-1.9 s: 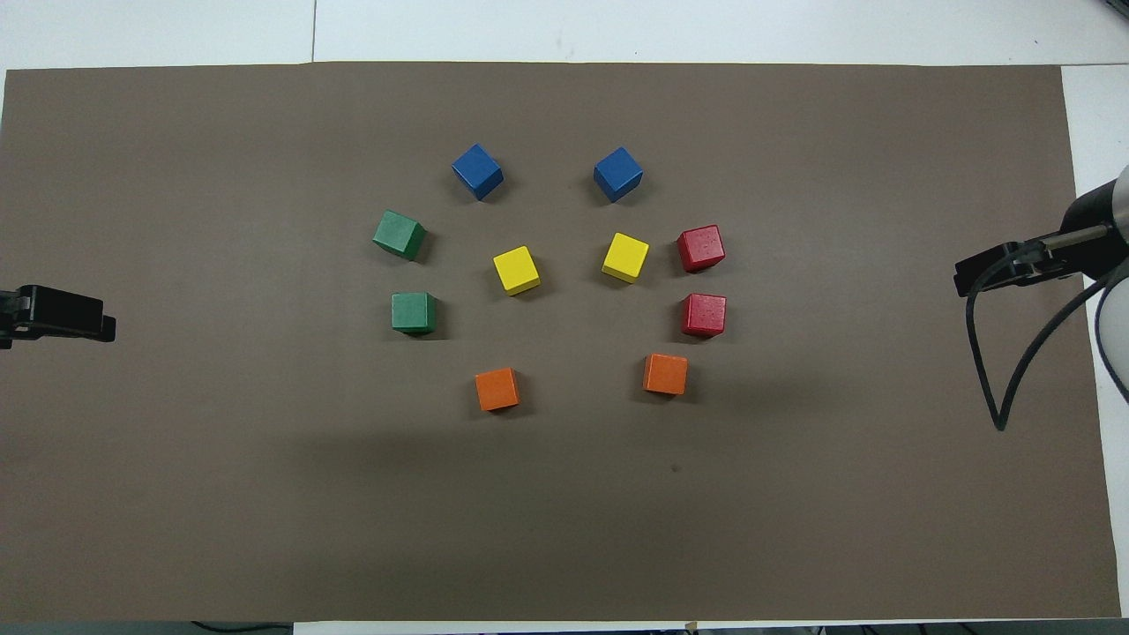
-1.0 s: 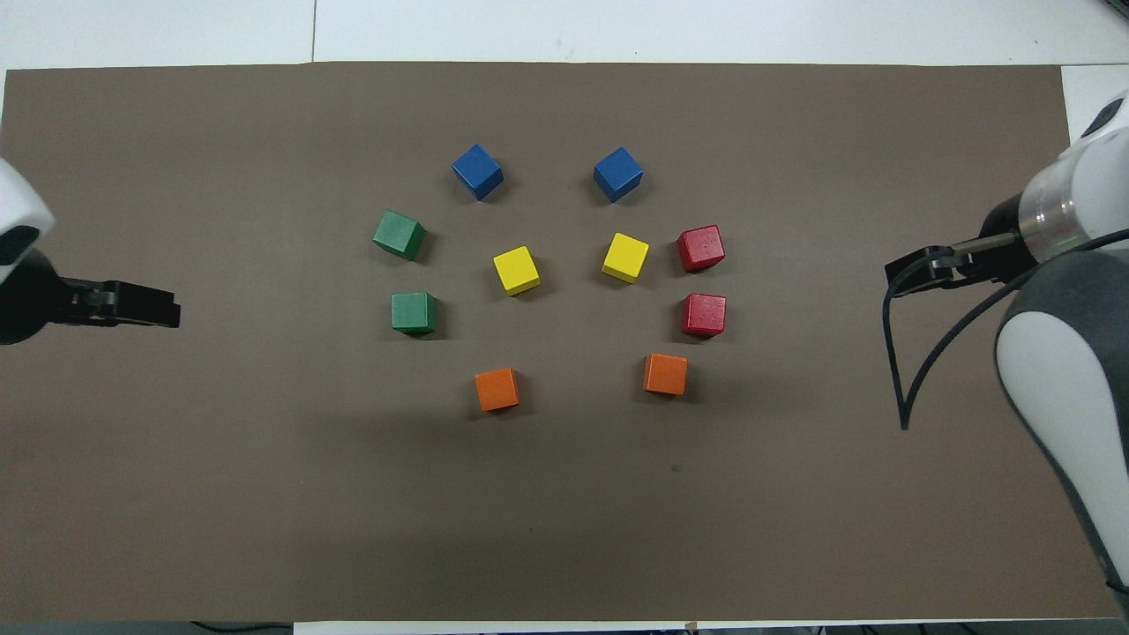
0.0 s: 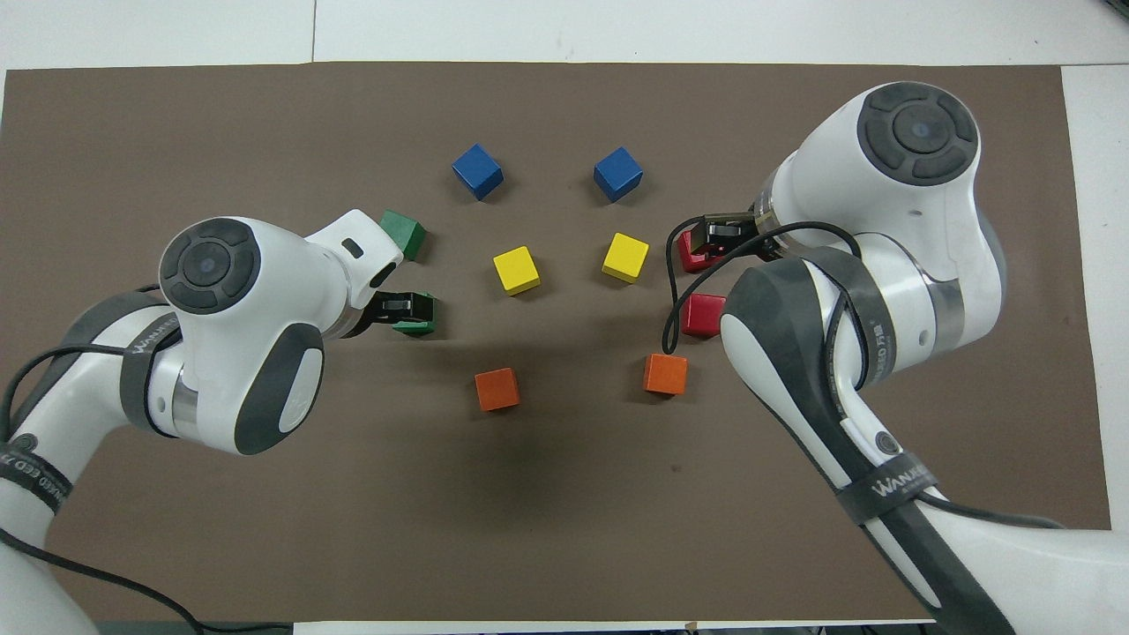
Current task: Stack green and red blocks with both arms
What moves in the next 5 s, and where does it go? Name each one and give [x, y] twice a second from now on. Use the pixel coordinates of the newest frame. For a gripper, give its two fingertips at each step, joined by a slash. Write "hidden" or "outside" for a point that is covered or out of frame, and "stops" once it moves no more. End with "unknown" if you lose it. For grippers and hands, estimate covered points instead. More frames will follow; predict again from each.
green block: [413, 312] [413, 312] [413, 312] [405, 307] [311, 289] [138, 315] [122, 345] [139, 346] [147, 343] stops
red block: [704, 314] [704, 314] [704, 314] [704, 314] [704, 314] [704, 314] [704, 314] [709, 309] [830, 253] [909, 242] [918, 257]
robot's left gripper: [425, 306]/[360, 309] [449, 307]/[389, 311] [435, 307]/[398, 309] [408, 291]/[372, 294] [263, 285]/[222, 291] [128, 322]/[87, 324] [147, 347]/[109, 349] [159, 341]/[122, 343] [167, 338]/[132, 341] [172, 339]/[125, 339] [128, 296]/[58, 291]
robot's right gripper: [778, 257]/[711, 251] [759, 286]/[692, 269] [750, 307]/[686, 288] [750, 316]/[687, 297] [749, 324]/[689, 306] [750, 326]/[688, 309] [744, 325]/[684, 308] [729, 322]/[694, 313] [840, 247]/[800, 246] [950, 243]/[910, 248] [935, 260]/[897, 264]

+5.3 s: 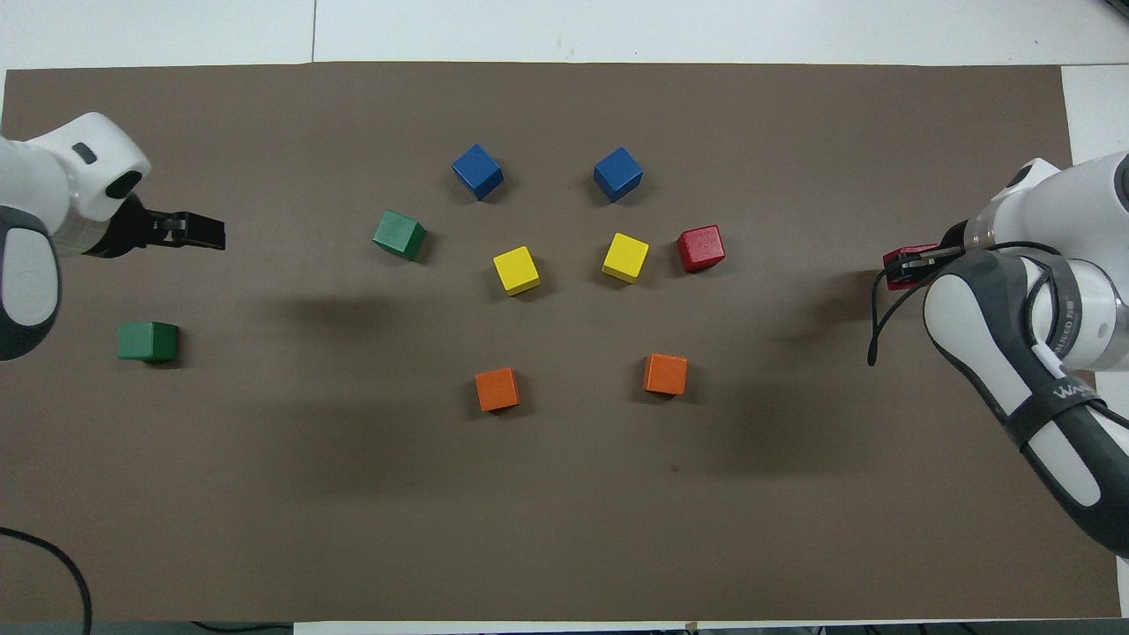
green block: [399, 235] [399, 235] [399, 235] [399, 235] [399, 236] [400, 238] [285, 217] [154, 261] [99, 315] [104, 328] [111, 335]
red block: [912, 268] [910, 272] [906, 276] [902, 280] [899, 280] [897, 280] [893, 280] [893, 280] [893, 280] hidden hidden
robot's left gripper: [212, 240]/[139, 239] [350, 213]/[284, 205] [424, 237]/[366, 220] [426, 234]/[371, 215] [429, 244]/[375, 222] [416, 247]/[385, 234] [320, 216]/[283, 208] [174, 267]/[133, 264] [116, 321]/[77, 317] [128, 330]/[90, 326] [131, 339]/[93, 337]
robot's right gripper: [932, 269]/[894, 273] [929, 275]/[892, 279] [925, 279]/[888, 283] [921, 282]/[885, 285] [918, 283]/[882, 287] [916, 283]/[880, 287] [913, 283]/[877, 287] [930, 280]/[868, 287] [959, 254]/[891, 262] [902, 224]/[825, 227] [790, 224]/[716, 232]

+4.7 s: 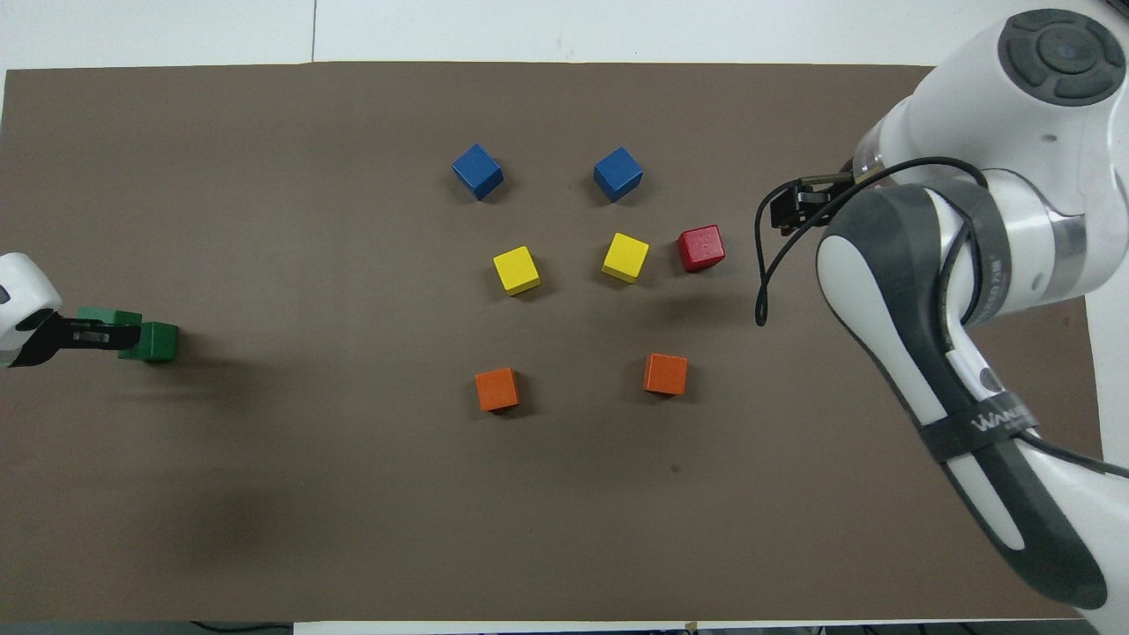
red block: [700, 249] [700, 249] [700, 249] [700, 249] [700, 249] [700, 249] [769, 242] [942, 245] [928, 261] [923, 270] [925, 272]
robot's left gripper: [130, 332]/[92, 329] [133, 341]/[96, 340] [137, 341]/[100, 341] [141, 341]/[104, 342] [146, 341]/[97, 342] [109, 316]/[40, 316] [51, 287]/outside [38, 291]/outside [33, 327]/outside [83, 310]/outside [107, 303]/[8, 302]
robot's right gripper: [866, 224]/[788, 226] [767, 223]/[695, 232] [744, 231]/[679, 242] [742, 237]/[680, 250] [738, 240]/[677, 252] [724, 251]/[687, 259] [787, 242]/[749, 247] [987, 252]/[942, 258] [952, 267]/[911, 274] [951, 277]/[912, 286] [951, 277]/[913, 286]

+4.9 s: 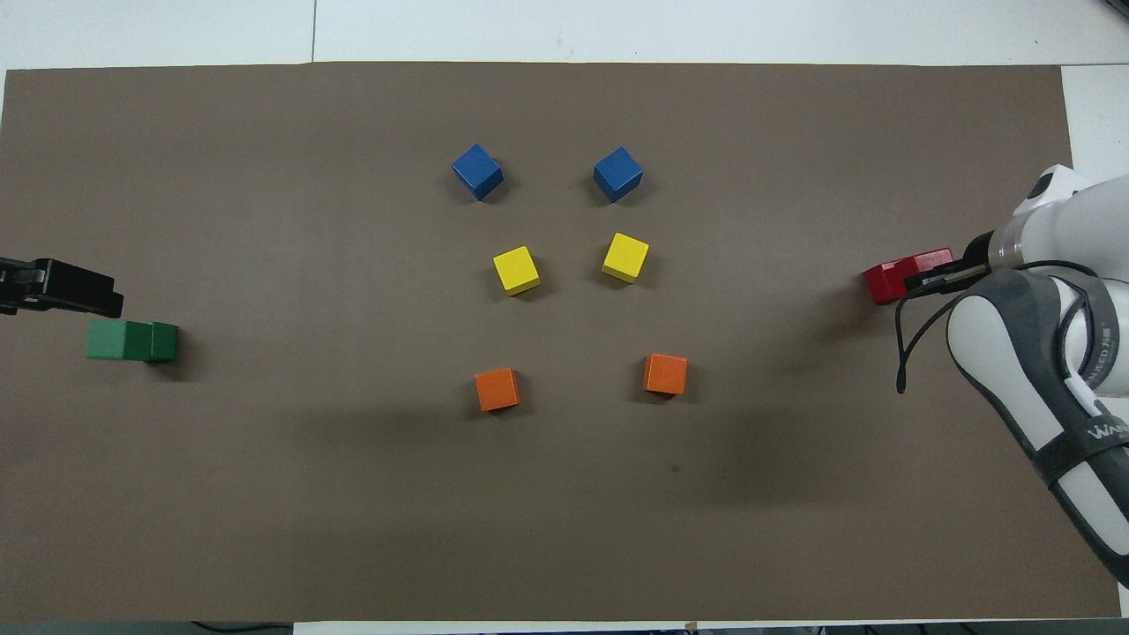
robot's left gripper: [108, 304]/[9, 303] [101, 303]/[3, 302] [99, 293]/[0, 293] [97, 285]/outside stops
robot's right gripper: [951, 277]/[913, 286] [943, 280]/[905, 289] [939, 279]/[902, 288] [937, 282]/[900, 291] [937, 279]/[900, 288] [938, 280]/[901, 289] [949, 278]/[895, 290] [961, 275]/[896, 290] [1041, 271]/[959, 291] [1077, 298]/[984, 319] [1078, 306]/[983, 326]

